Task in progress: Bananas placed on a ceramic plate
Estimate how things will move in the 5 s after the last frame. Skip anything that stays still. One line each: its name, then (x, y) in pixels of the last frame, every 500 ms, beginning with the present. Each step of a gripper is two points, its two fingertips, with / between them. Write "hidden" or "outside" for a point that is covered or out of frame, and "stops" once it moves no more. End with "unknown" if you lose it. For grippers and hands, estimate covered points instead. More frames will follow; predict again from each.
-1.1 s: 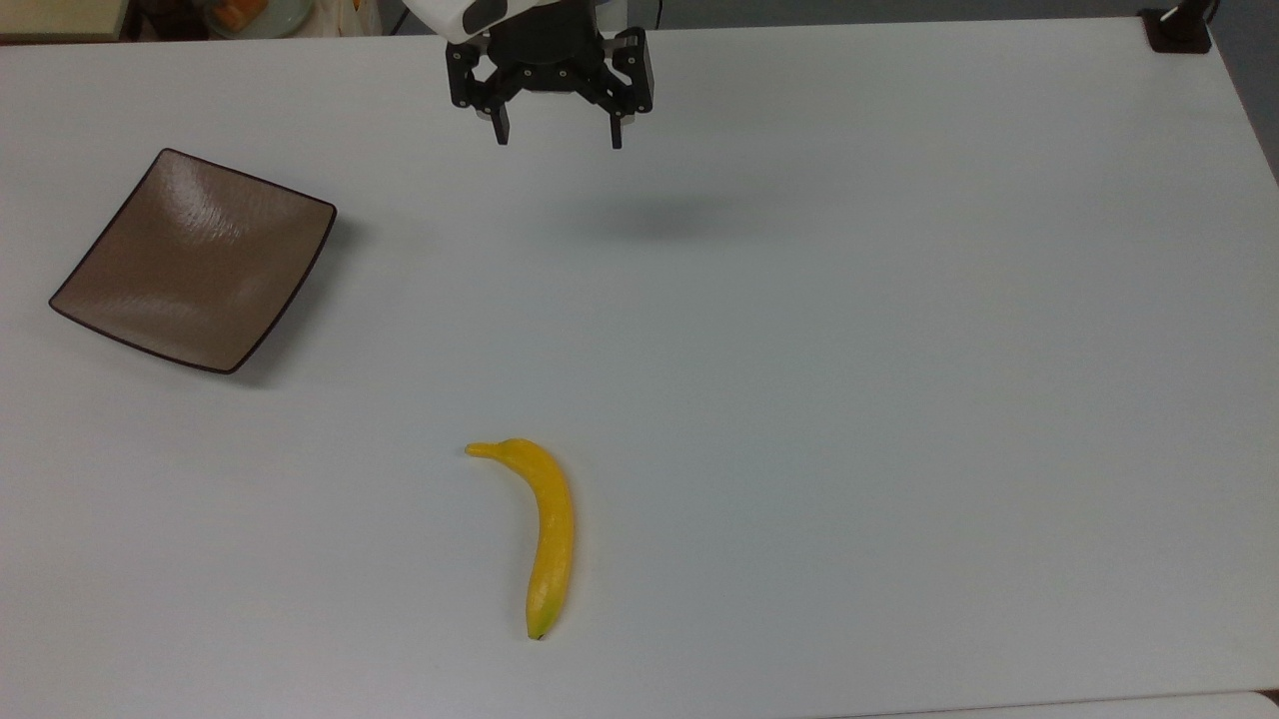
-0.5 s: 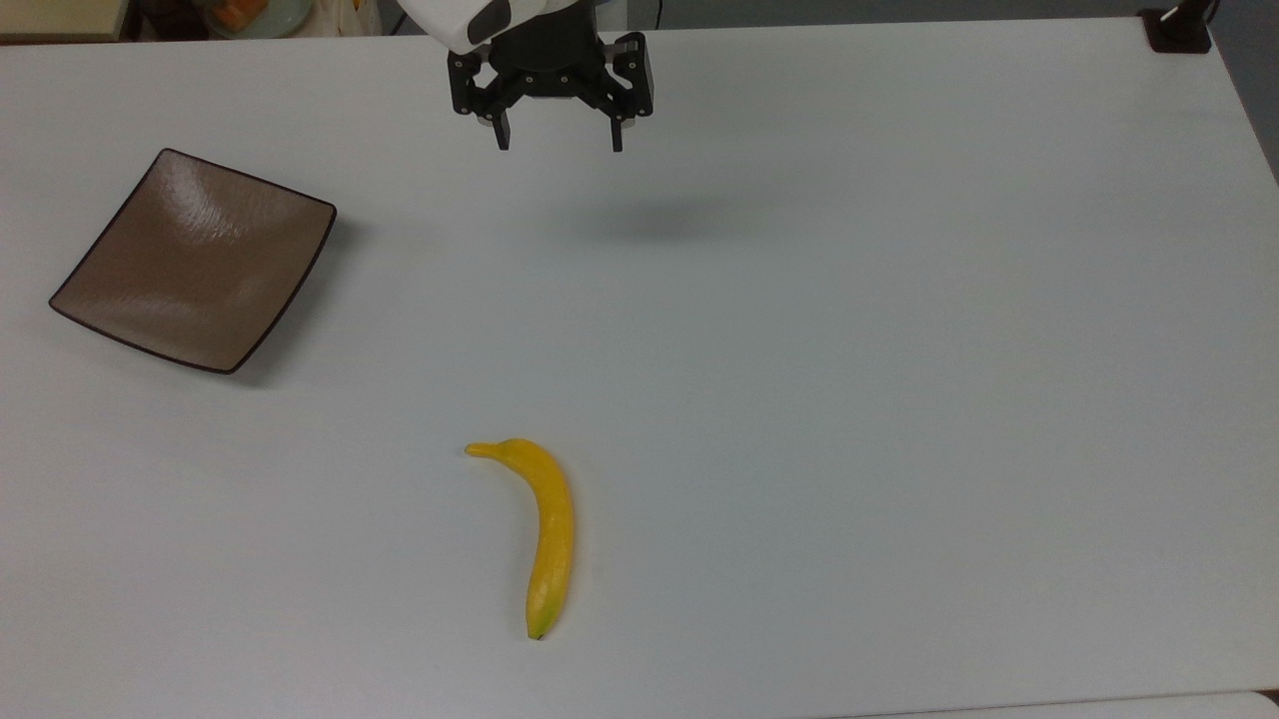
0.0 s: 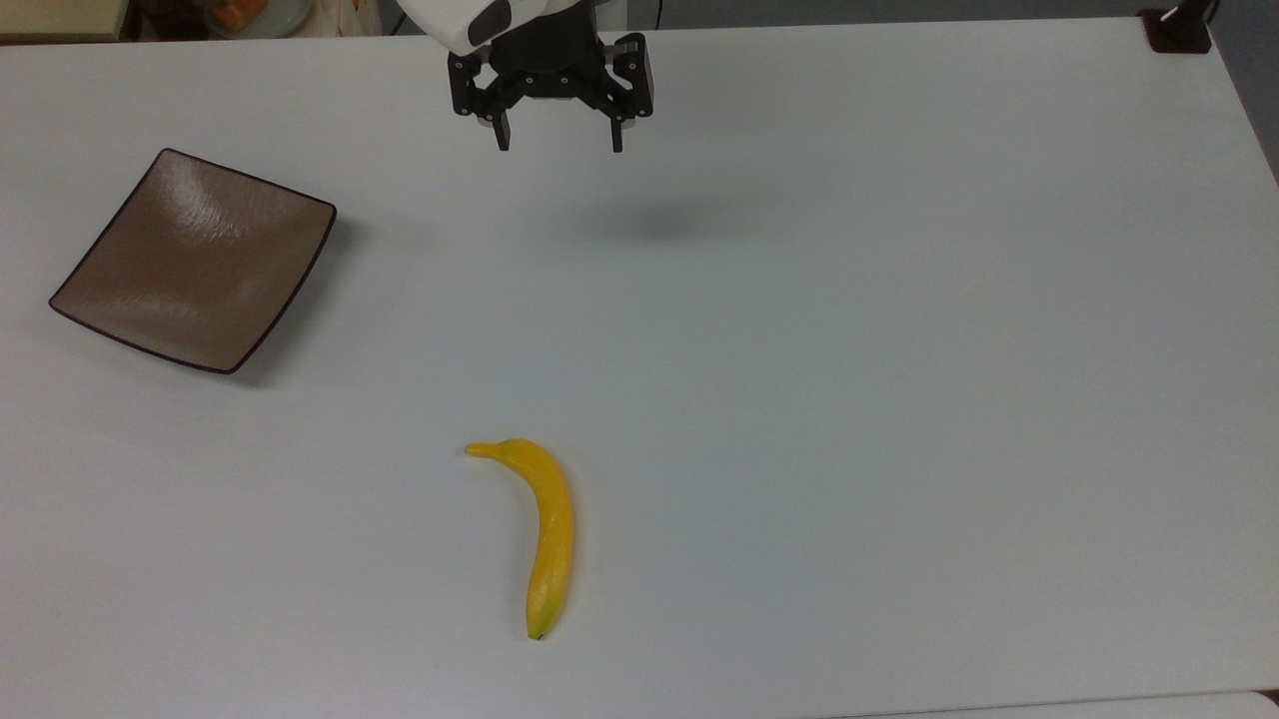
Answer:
yellow banana: (548, 525) (548, 525) (548, 525) (548, 525) (548, 525) (547, 525) (541, 526) (515, 509) (428, 402) (328, 321) (234, 270)
gripper: (507, 142)/(611, 144) (520, 221)/(624, 221) (571, 358)/(675, 353) (549, 462)/(650, 460) (492, 502)/(589, 503) (517, 523)/(581, 522) (534, 527)/(564, 527) (505, 522)/(537, 522) (428, 399)/(463, 394) (318, 304)/(353, 298) (219, 266)/(253, 258)

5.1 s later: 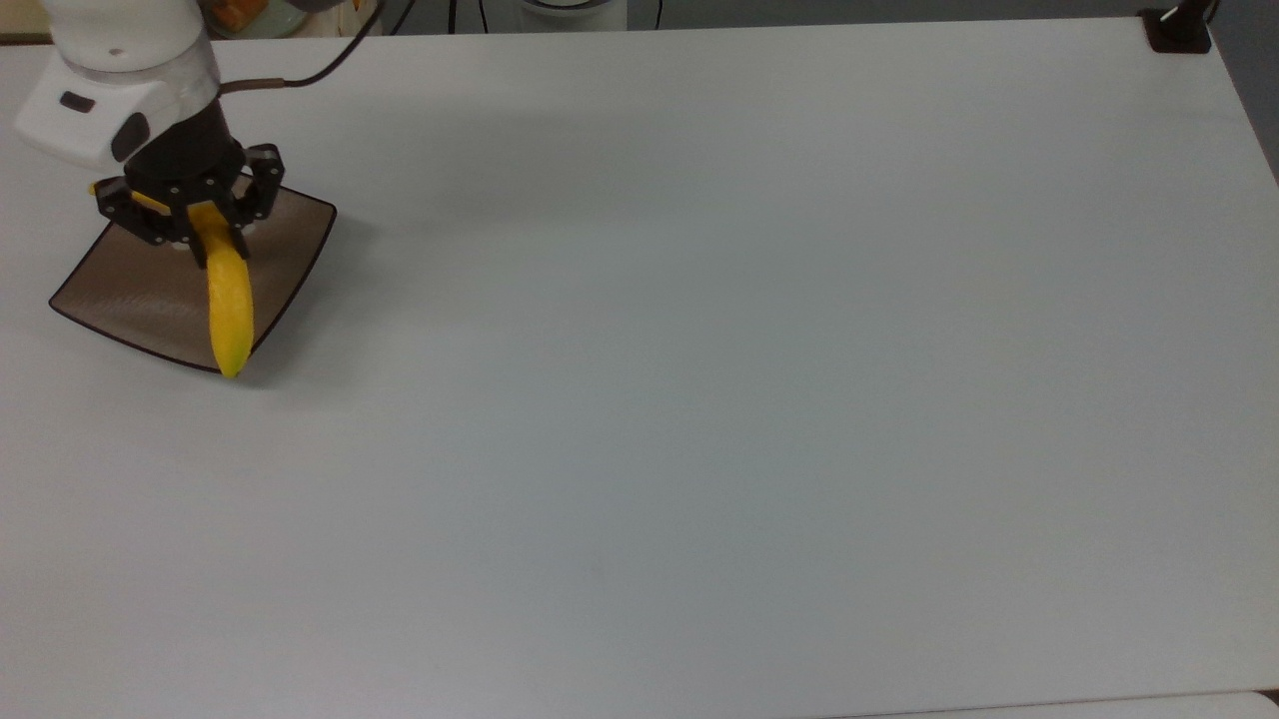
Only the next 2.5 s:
gripper: (203, 259)/(237, 251) (163, 247)/(226, 230) (157, 244)/(263, 226) (280, 252)/(386, 256) (457, 174)/(563, 173) (486, 112)/(596, 111)

